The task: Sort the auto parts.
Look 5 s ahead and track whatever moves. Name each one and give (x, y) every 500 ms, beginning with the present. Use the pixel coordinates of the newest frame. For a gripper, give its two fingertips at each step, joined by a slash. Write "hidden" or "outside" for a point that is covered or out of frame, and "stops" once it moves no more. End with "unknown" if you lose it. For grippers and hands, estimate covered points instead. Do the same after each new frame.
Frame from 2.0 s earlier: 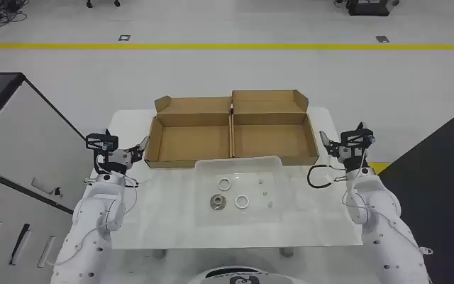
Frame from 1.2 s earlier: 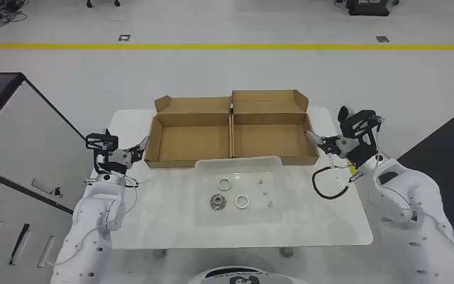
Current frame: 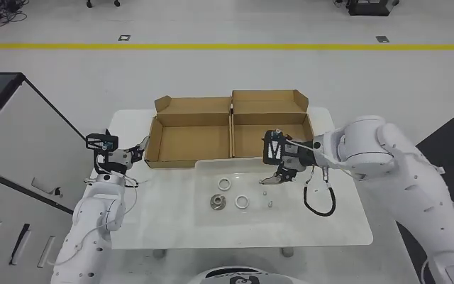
robot's right gripper: (263, 187)/(266, 139) (277, 208)/(269, 162) (280, 214)/(269, 170) (279, 213)/(267, 171) (279, 212)/(268, 169) (276, 212)/(268, 169) (271, 204)/(266, 178) (271, 210)/(266, 184) (273, 212)/(270, 191) stops

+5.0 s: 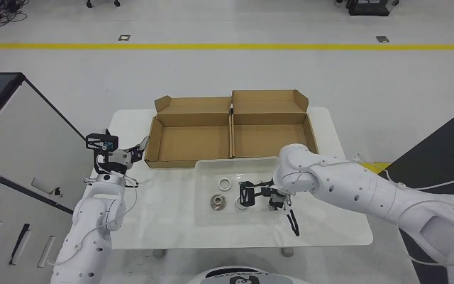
silver hex bolt: (270, 204) (270, 204) (270, 202) (268, 191) (267, 180) (242, 173) (243, 167) (245, 131) (248, 127) (272, 117) (303, 111)
robot's right gripper: (273, 212)/(271, 192) (272, 211)/(270, 193) (270, 204)/(269, 199) (265, 197)/(265, 197) (268, 175)/(268, 175) (244, 168)/(244, 167) (245, 161)/(245, 161) (247, 125)/(246, 125) (252, 117)/(251, 116) (254, 115)/(253, 114) (316, 103)/(314, 102)

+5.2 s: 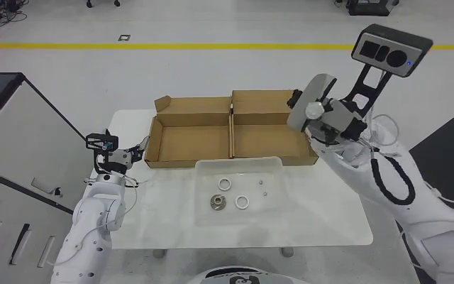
silver hex bolt: (314, 110) (346, 112) (379, 114) (354, 105) (302, 110) (313, 108) (340, 104) (351, 103) (299, 115) (281, 125) (272, 134)
robot's right gripper: (308, 103)/(307, 103) (266, 105)/(265, 104) (351, 110)/(350, 109) (350, 97)/(349, 96) (282, 105)/(281, 105) (347, 95)/(345, 94) (349, 95)/(347, 94) (328, 93)/(326, 93) (293, 107)/(292, 107) (275, 117)/(275, 117) (274, 132)/(275, 131)

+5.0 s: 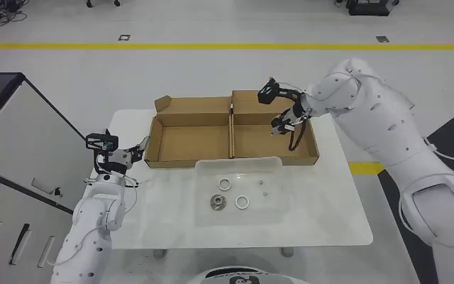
silver hex bolt: (272, 134) (284, 131) (287, 135) (289, 138) (290, 141) (290, 142) (290, 143) (289, 143) hidden hidden hidden
robot's right gripper: (274, 132)/(275, 131) (288, 129)/(288, 129) (285, 131)/(286, 131) (294, 132)/(294, 132) (293, 139)/(293, 139) (288, 143)/(298, 140) (275, 130)/(302, 118) (259, 129)/(282, 106) (259, 167)/(278, 133) (260, 187)/(275, 149) (254, 199)/(262, 158)

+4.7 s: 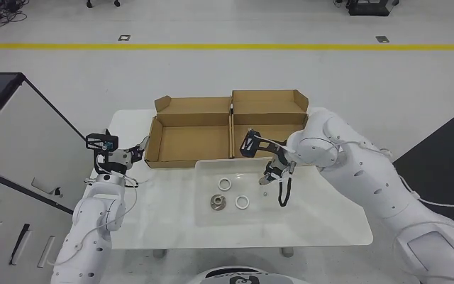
robot's right gripper: (260, 187)/(275, 149) (260, 205)/(265, 163) (262, 209)/(264, 167) (263, 207)/(266, 171) (265, 205)/(267, 182) (267, 204)/(268, 187) (266, 204)/(267, 186) (264, 203)/(265, 186) (265, 201)/(267, 185) (263, 192)/(263, 192) (256, 187)/(256, 186)

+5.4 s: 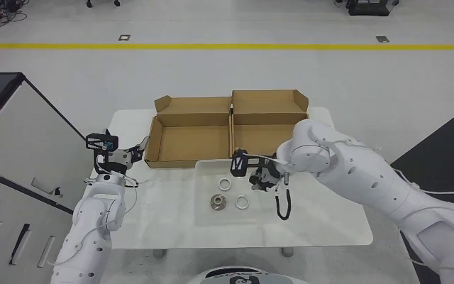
small silver bolt: (253, 187) (254, 158) (251, 133) (264, 111) (292, 107) (319, 106) (320, 106) (294, 108) (284, 107) (306, 101) (347, 94)
robot's right gripper: (255, 185)/(255, 185) (255, 156)/(255, 155) (250, 135)/(249, 135) (255, 110)/(255, 110) (291, 109)/(290, 109) (330, 110)/(328, 110) (282, 110)/(281, 110) (330, 105)/(328, 105) (313, 100)/(312, 100) (291, 106)/(290, 106) (340, 103)/(339, 103)

